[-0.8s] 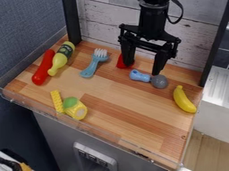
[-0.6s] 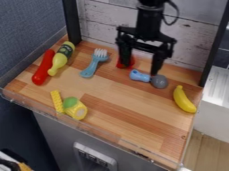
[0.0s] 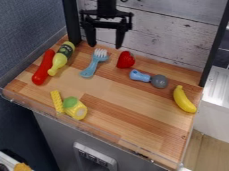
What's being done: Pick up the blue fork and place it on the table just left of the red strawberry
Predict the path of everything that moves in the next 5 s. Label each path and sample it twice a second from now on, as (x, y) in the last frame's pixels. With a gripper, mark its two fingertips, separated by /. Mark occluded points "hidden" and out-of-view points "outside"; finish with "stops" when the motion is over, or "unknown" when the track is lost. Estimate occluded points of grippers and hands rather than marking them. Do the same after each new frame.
blue brush-like fork with white bristles: (94, 63) (94, 63) (94, 63) (95, 64) (96, 64) (100, 65) (103, 66) (105, 64) (107, 43) (111, 38) (112, 56)
black robot gripper: (92, 46)/(118, 48) (87, 38)/(109, 41) (88, 51)/(109, 54) (89, 60)/(110, 63) (89, 65)/(109, 69) (93, 68)/(106, 71) (96, 70)/(106, 73) (98, 68)/(108, 71) (99, 46)/(109, 49) (102, 41)/(113, 44) (104, 59)/(115, 62)

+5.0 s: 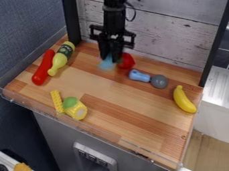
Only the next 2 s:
blue brush-like fork with white bristles: (112, 56) (109, 67) (109, 70) stops
red strawberry: (126, 61) (133, 62) (135, 63) stops
black robot gripper: (104, 59)/(115, 62) (100, 68)/(112, 72) (95, 54)/(112, 59) (90, 30)/(112, 36) (91, 18)/(113, 23)

